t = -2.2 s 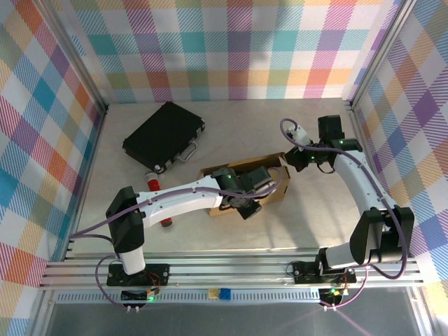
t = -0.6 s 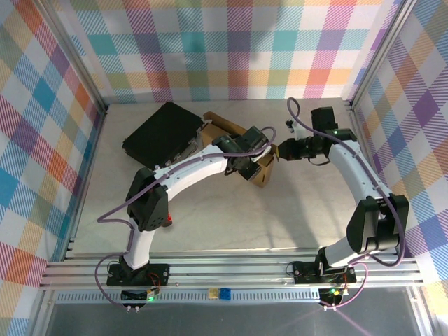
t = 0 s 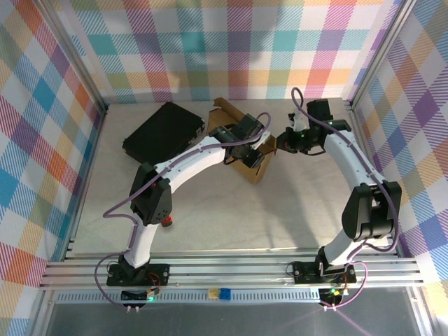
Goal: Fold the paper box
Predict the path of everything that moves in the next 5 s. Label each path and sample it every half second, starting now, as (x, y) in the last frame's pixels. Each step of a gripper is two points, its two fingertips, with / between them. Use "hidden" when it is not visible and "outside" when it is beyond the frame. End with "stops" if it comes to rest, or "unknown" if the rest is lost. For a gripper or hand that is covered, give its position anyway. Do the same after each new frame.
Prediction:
brown cardboard box: (242, 142) (242, 141) (238, 141) (237, 141) (234, 142) (234, 146) (234, 149) (235, 151) (236, 152) stops
robot's left gripper: (248, 152)/(257, 159) (251, 149)/(261, 155) (243, 136)/(255, 137) (202, 114)/(214, 109) (210, 109)/(219, 104) (211, 114)/(218, 110) (207, 123)/(213, 119) (204, 130)/(210, 126) (203, 134)/(209, 130) (201, 136)/(208, 133) (201, 138)/(208, 134)

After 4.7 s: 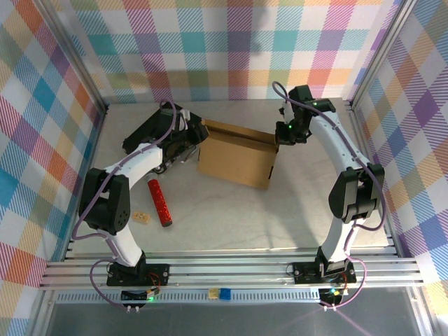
brown cardboard box: (237, 154) (237, 155) (237, 156) (235, 158) (233, 161) (230, 164) (228, 167) (227, 168) stops
robot's left gripper: (202, 137)/(208, 133) (201, 139)/(207, 135) (200, 140)/(207, 136) (198, 140)/(205, 135) (195, 144)/(204, 137) (191, 148)/(202, 140) (184, 153)/(198, 145) (169, 144)/(179, 142) (178, 152)/(187, 153) (176, 151)/(185, 152) (184, 149)/(186, 149)
robot's right gripper: (277, 143)/(278, 143) (277, 142)/(277, 142) (277, 144)/(277, 144) (275, 149)/(275, 149) (272, 151)/(272, 151) (270, 150)/(270, 150) (268, 149)/(269, 149) (267, 150)/(267, 150) stops

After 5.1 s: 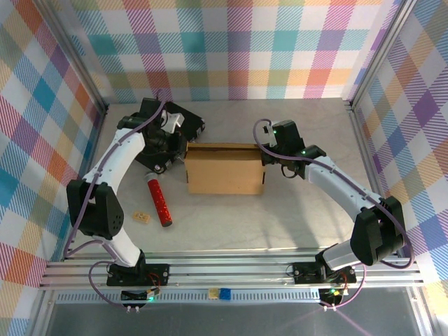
brown cardboard box: (225, 169) (225, 169) (225, 167) (225, 167) (225, 166) (226, 165) (228, 163) (231, 162) (232, 162) (229, 164) (227, 166)
robot's left gripper: (184, 149)/(186, 149) (185, 150)/(186, 150) (187, 146)/(188, 145) (186, 145)/(188, 144) (186, 143)/(188, 143) (188, 143)/(190, 142) (191, 142)/(192, 142) (192, 144)/(193, 143) (194, 144)/(195, 143) (199, 150)/(200, 149) (176, 138)/(187, 134)
robot's right gripper: (265, 151)/(265, 151) (265, 151)/(265, 151) (265, 151)/(266, 151) (265, 151)/(265, 151) (265, 149)/(265, 149) (266, 149)/(266, 148) (268, 147)/(268, 147) (269, 143)/(269, 143) (270, 143)/(270, 143) (266, 144)/(266, 144) (265, 144)/(265, 144)

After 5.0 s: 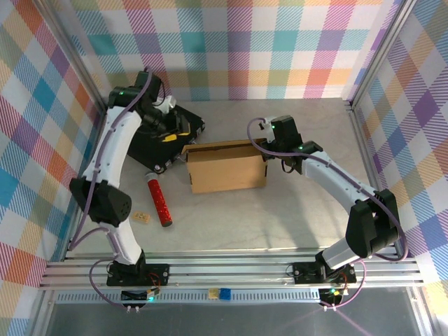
robot's left gripper: (176, 138)/(187, 134) (172, 157)/(185, 155) (181, 155)/(186, 155) (181, 151)/(185, 151) (178, 153)/(186, 151) (183, 153)/(187, 153) (186, 153)/(189, 153) (188, 157)/(191, 156) (187, 156)/(192, 155) (180, 150)/(190, 149) (185, 150)/(189, 150)

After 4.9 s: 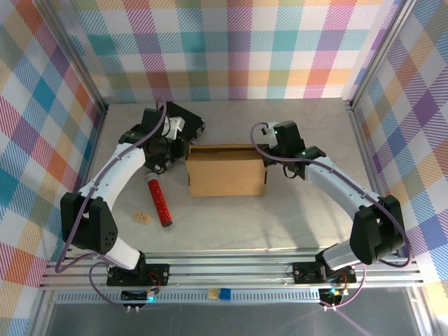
robot's right gripper: (265, 150)/(266, 150) (265, 151)/(265, 151) (265, 151)/(265, 151) (265, 151)/(265, 151) (265, 151)/(265, 151) (263, 153)/(268, 151) (262, 146)/(271, 144) (266, 150)/(275, 158) (251, 166)/(255, 181) (244, 160)/(247, 173) (243, 159)/(245, 168)

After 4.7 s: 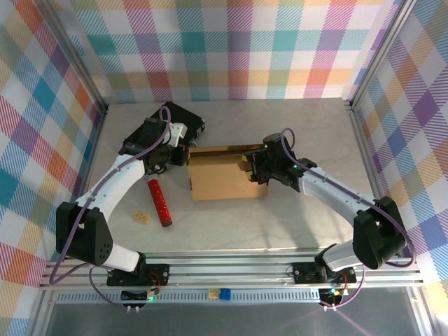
brown cardboard box: (228, 172) (228, 172) (228, 171) (229, 171) (230, 171) (230, 171) (231, 171) (232, 171) (233, 173) (235, 175) (238, 178)
robot's left gripper: (188, 154)/(188, 154) (188, 154)/(188, 154) (187, 156)/(187, 156) (188, 155)/(188, 155) (189, 156)/(189, 156) (190, 155)/(190, 155) (191, 156)/(191, 156) (192, 156)/(192, 156) (193, 159)/(193, 159) (194, 165)/(194, 165) (197, 168)/(197, 168)

